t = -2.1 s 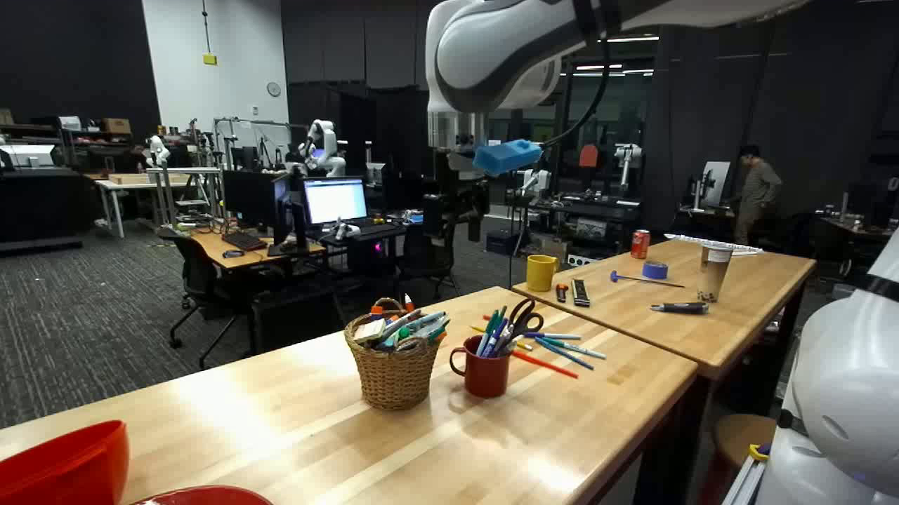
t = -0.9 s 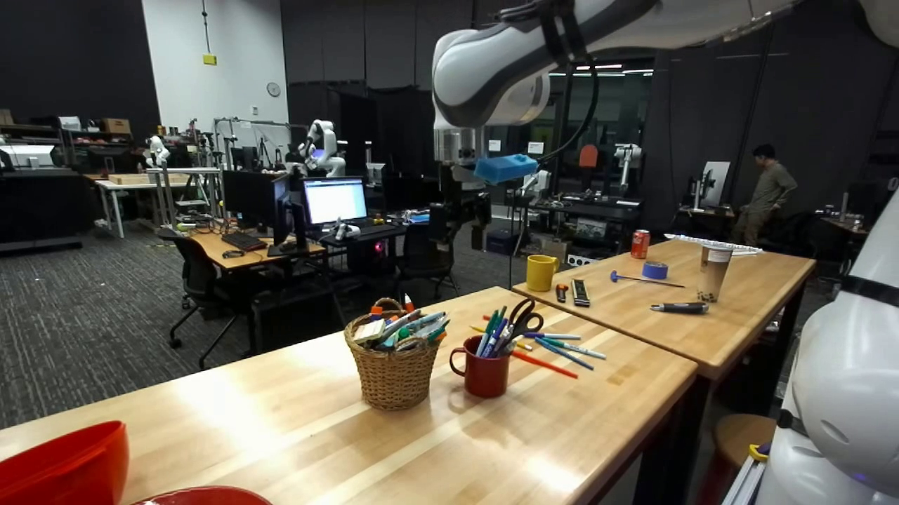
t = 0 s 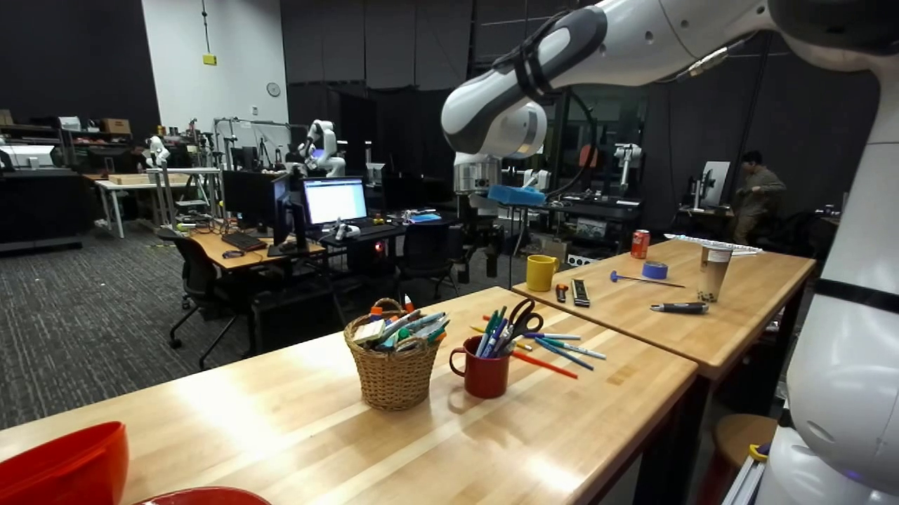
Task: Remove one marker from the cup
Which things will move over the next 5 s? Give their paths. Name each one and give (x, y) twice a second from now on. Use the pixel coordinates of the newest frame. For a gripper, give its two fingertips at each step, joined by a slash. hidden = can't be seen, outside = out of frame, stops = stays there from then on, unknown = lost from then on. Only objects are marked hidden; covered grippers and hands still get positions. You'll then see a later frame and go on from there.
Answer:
gripper: (491, 279)/(465, 285) (493, 295)/(467, 299) (497, 298)/(471, 302) (494, 306)/(468, 308) (494, 308)/(468, 309) (493, 312)/(466, 313) (489, 317)/(471, 318) (485, 318)/(475, 319) (493, 315)/(470, 316) stops

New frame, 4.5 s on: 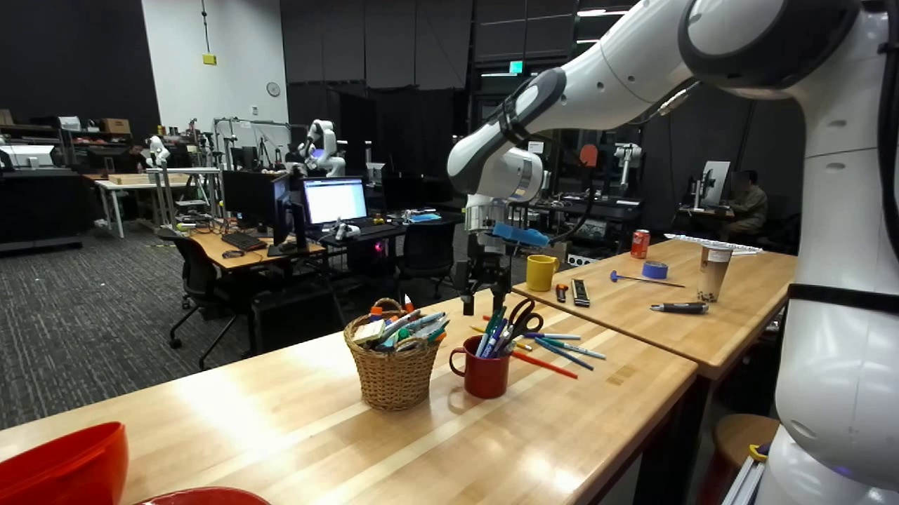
green-capped marker: (485, 344) (485, 344) (485, 344) (485, 342) (485, 340) (486, 338) (484, 306) (484, 285) (486, 268) (487, 250) (498, 250)
gripper: (497, 316)/(470, 317) (498, 313)/(471, 314) (501, 317)/(475, 318) (492, 320)/(481, 321) (485, 318)/(481, 318) (479, 312)/(476, 313) (477, 281)/(473, 282) (480, 255)/(477, 256) (480, 259)/(477, 260) (483, 231)/(480, 232) (502, 212)/(499, 213)

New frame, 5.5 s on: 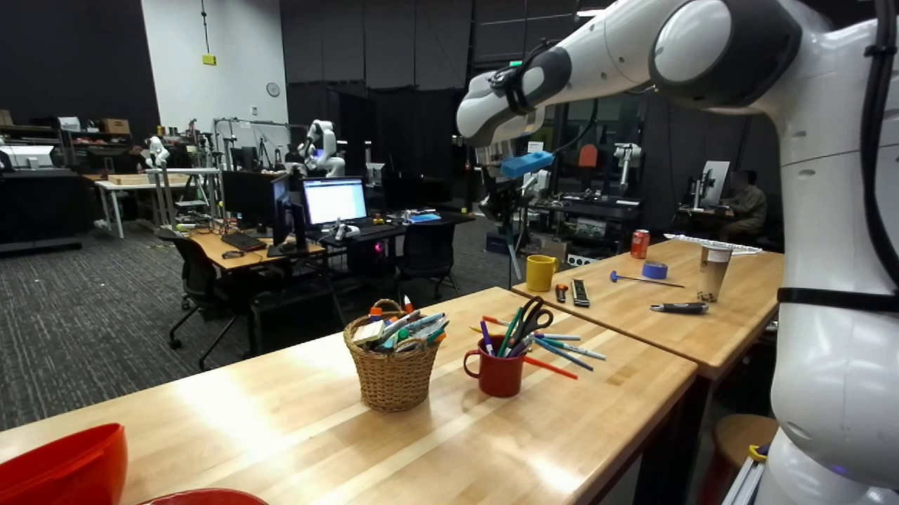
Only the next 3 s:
green-capped marker: (513, 254) (517, 270) (521, 287) (519, 300) (521, 311) stops
gripper: (508, 233)/(505, 234) (505, 256)/(503, 258) (517, 270)/(514, 272) (516, 281)/(510, 286) (497, 278)/(478, 286) (491, 244)/(465, 246) (517, 236)/(491, 237)

